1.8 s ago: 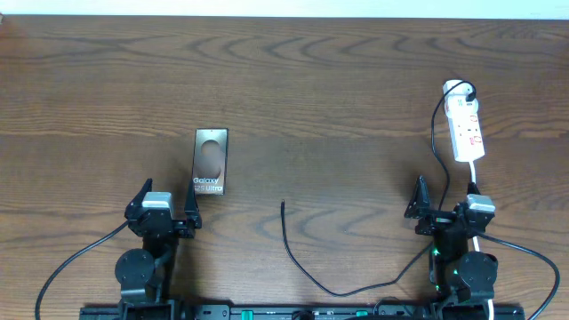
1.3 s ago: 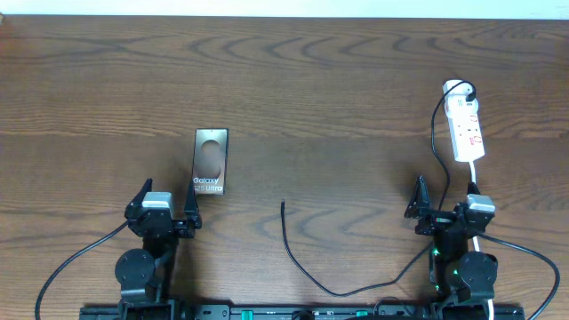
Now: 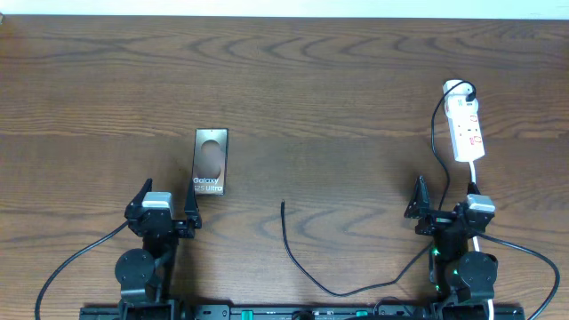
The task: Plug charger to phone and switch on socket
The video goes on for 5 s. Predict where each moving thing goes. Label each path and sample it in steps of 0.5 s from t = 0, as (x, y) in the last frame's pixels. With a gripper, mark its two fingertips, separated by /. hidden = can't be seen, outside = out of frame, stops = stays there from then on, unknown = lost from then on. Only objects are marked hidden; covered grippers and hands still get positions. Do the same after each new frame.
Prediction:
robot's left gripper: (154, 180)/(192, 183) (154, 180)/(192, 183) (154, 180)/(192, 183) (152, 181)/(190, 182) (139, 139)/(179, 139) (150, 122)/(187, 119) (165, 136)/(192, 134) (170, 143)/(212, 140) (184, 157)/(222, 154) (183, 156)/(222, 156) (192, 152)/(231, 153)

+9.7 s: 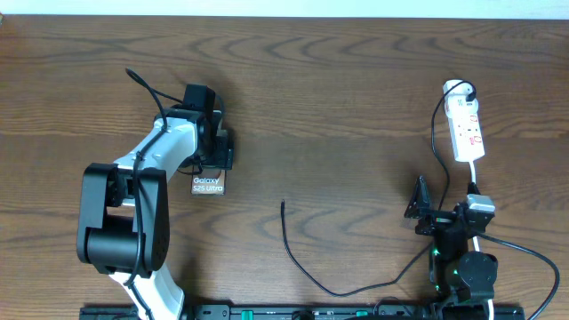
Galaxy smartphone: (210, 162) (209, 163) (225, 155) (244, 145) (264, 135) (270, 116) (273, 95) (271, 86) stops
robot's left gripper: (196, 161)/(227, 163) (196, 160)/(226, 163) (194, 159)/(225, 161) (213, 164)/(242, 163) (252, 152)/(270, 138) (272, 106)/(275, 81) (275, 99)/(273, 64) (274, 101)/(271, 64) stops

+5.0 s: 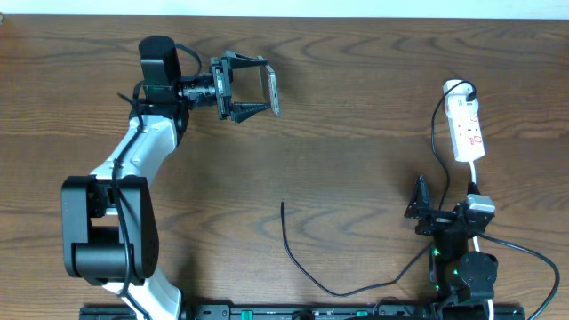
Galaxy smartphone: (269, 86) (267, 80) (260, 95) (256, 98) (262, 103) (281, 121) (293, 129) (301, 137) (304, 140) (310, 148) (317, 134)
robot's left gripper: (270, 100)/(267, 63) (268, 95)/(265, 60) (259, 108)/(262, 77) (253, 109)/(259, 81) (258, 115)/(265, 86) (276, 133)/(288, 105) (288, 142)/(298, 111) (298, 150)/(306, 118) (305, 154)/(313, 122) (307, 136)/(308, 129) (311, 139)/(319, 99)
robot's right gripper: (421, 178)/(468, 184) (421, 178)/(468, 184) (419, 178)/(465, 184) (417, 164)/(467, 161) (349, 120)/(374, 114) (317, 137)/(339, 138) (290, 146)/(316, 138) (294, 142)/(316, 137) (300, 140)/(313, 138) (310, 143)/(310, 143) (321, 131)/(321, 131)

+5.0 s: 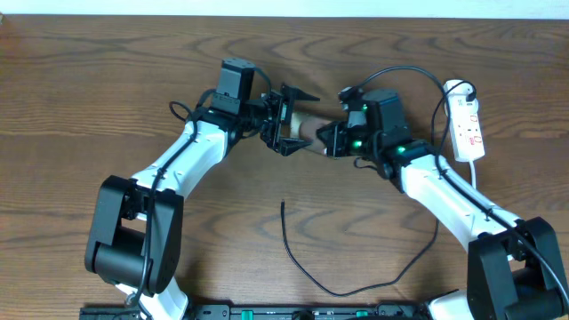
Galaxy smartphone: (317, 134) (332, 104) (300, 89) (287, 95) (289, 87) (284, 83) (220, 94) (195, 101) stops
robot's left gripper: (311, 139)/(319, 99) (306, 118)/(312, 79) (284, 98)/(286, 59) (283, 83)/(283, 54) (285, 73)/(285, 71) (271, 67)/(271, 65) (197, 64)/(196, 63) (196, 74)/(196, 73) stops
robot's right gripper: (321, 131)/(321, 131) (341, 102)/(341, 102) (307, 93)/(307, 93) (295, 96)/(295, 97) (296, 90)/(296, 91) (299, 68)/(295, 108) (307, 75)/(315, 105) (274, 161)/(304, 177) (272, 203)/(309, 207) (268, 202)/(306, 204) (277, 210)/(302, 211)

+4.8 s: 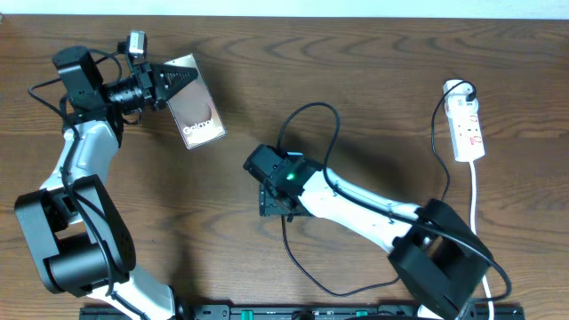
Galaxy smartphone: (195, 101) (195, 101) (195, 101) (195, 101) (195, 101) (194, 101) (193, 98) (189, 84) (187, 76) (190, 76) (196, 76)
black charger cable: (421, 253) (421, 253) (421, 253) (421, 252) (411, 248) (395, 242) (388, 240) (378, 229) (372, 220) stops
robot's left gripper: (196, 73)/(195, 73) (196, 73)/(195, 73) (196, 73)/(195, 73) (196, 73)/(196, 73) (196, 73)/(196, 73) (196, 73)/(196, 73) (193, 70)/(194, 69) (184, 50)/(184, 49) (183, 47)/(183, 46) (185, 47)/(185, 46) (194, 48)/(194, 48)
robot's right gripper: (270, 205)/(301, 205) (285, 211)/(295, 211) (287, 211)/(293, 211) (285, 207)/(289, 207) (274, 199)/(274, 199) (240, 178)/(240, 178) (233, 172)/(233, 172) (223, 145)/(223, 145) (222, 133)/(222, 133) stops

